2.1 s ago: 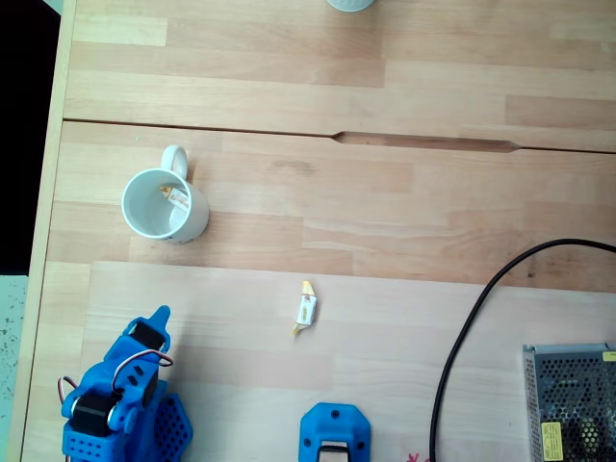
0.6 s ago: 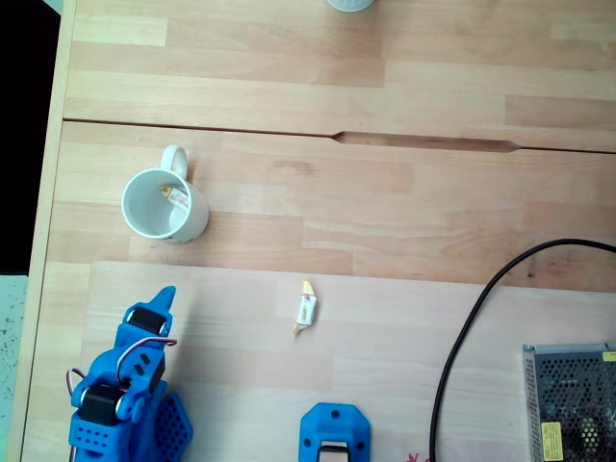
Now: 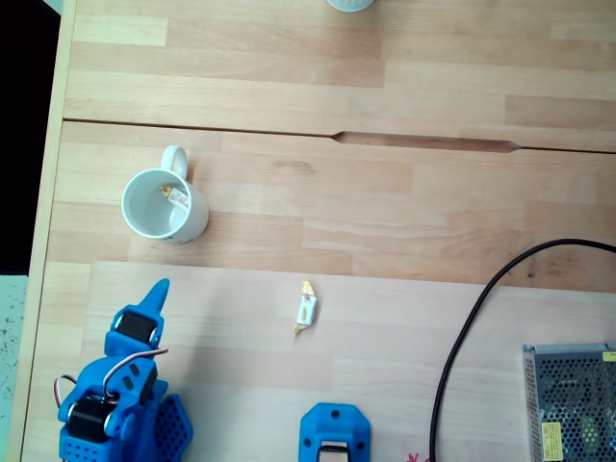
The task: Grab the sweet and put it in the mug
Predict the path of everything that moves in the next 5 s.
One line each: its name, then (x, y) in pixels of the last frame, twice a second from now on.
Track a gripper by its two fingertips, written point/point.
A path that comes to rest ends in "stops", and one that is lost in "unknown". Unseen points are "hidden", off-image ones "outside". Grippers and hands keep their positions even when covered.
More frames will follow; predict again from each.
gripper: (168, 283)/(168, 282) (220, 312)/(221, 312) (274, 342)/(274, 342) (279, 344)/(280, 343) (294, 336)/(294, 335) (299, 337)/(299, 336) (329, 334)/(330, 333) (342, 337)/(343, 337) (304, 306)/(305, 305) (302, 305)/(302, 304) (314, 324)/(316, 323)

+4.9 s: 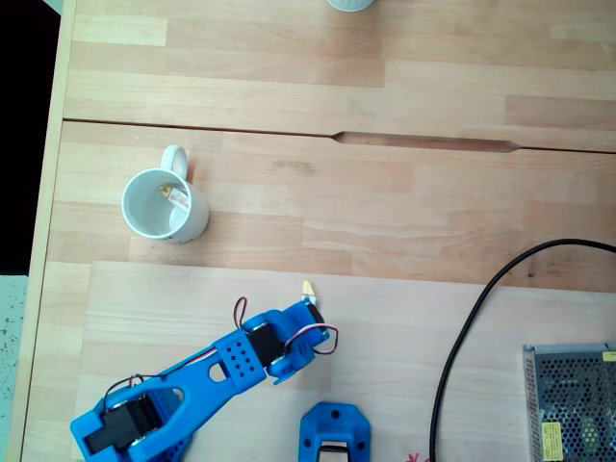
gripper: (313, 325)/(314, 324) (320, 319)/(322, 318) (318, 320)/(320, 320) (319, 320)/(320, 320) (319, 320)/(320, 320) (313, 310)/(315, 310) (311, 305)/(339, 297) (298, 313)/(329, 305) (289, 318)/(320, 309) (293, 316)/(323, 307) (311, 313)/(340, 301)

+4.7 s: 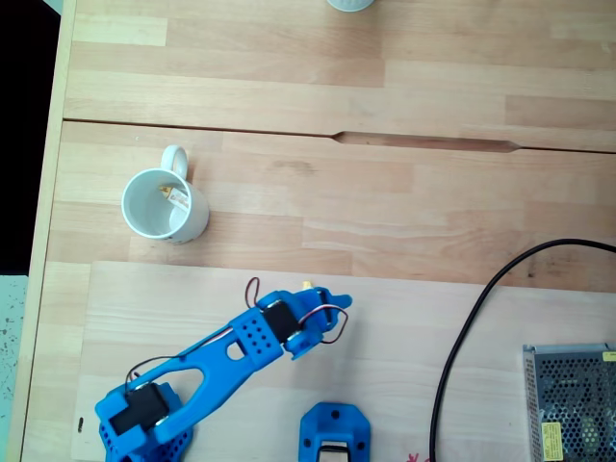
gripper: (310, 312)/(340, 302) (301, 322)/(330, 309) (299, 322)/(328, 309) (282, 296)/(308, 278) (291, 308)/(319, 292) (302, 326)/(331, 313) (301, 324)/(330, 311) (301, 324)/(330, 311) (277, 310)/(304, 293) (288, 324)/(317, 310) (290, 326)/(296, 323)

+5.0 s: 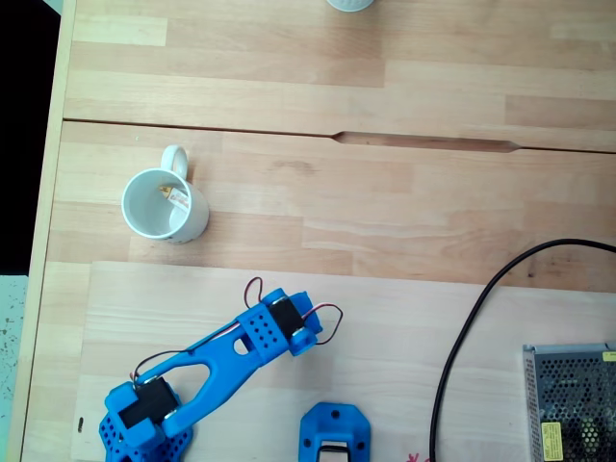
white and gold wrapped sweet: hidden hidden (315, 303) hidden (187, 198) (179, 210) (170, 202) (172, 199) (176, 201) (157, 217) (148, 211)
gripper: (290, 326)/(296, 323) (290, 326)/(296, 323) (318, 285)/(324, 281) (245, 215)/(248, 209) (195, 204)/(198, 197) (189, 206)/(192, 199) (183, 200)/(185, 193) (183, 196)/(185, 189) (191, 193)/(193, 186) (161, 214)/(163, 207) (161, 214)/(163, 207)

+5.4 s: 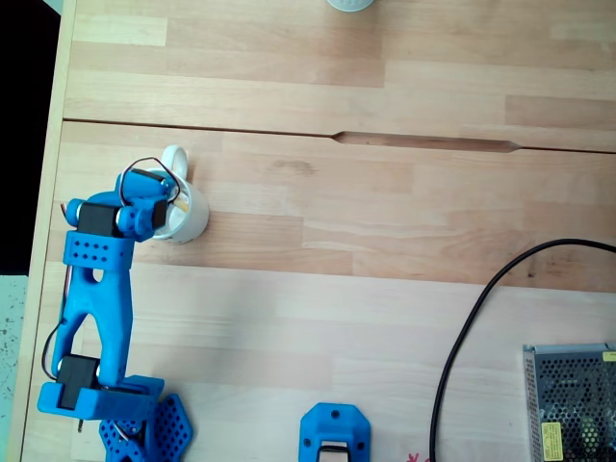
white and gold wrapped sweet: (159, 197) (165, 211) stops
gripper: (170, 196)/(172, 186) (170, 195)/(176, 155) (207, 203)/(218, 166) (218, 292)/(219, 290) (185, 321)/(186, 319) (191, 302)/(192, 301) (198, 298)/(198, 297) (206, 297)/(207, 296) stops

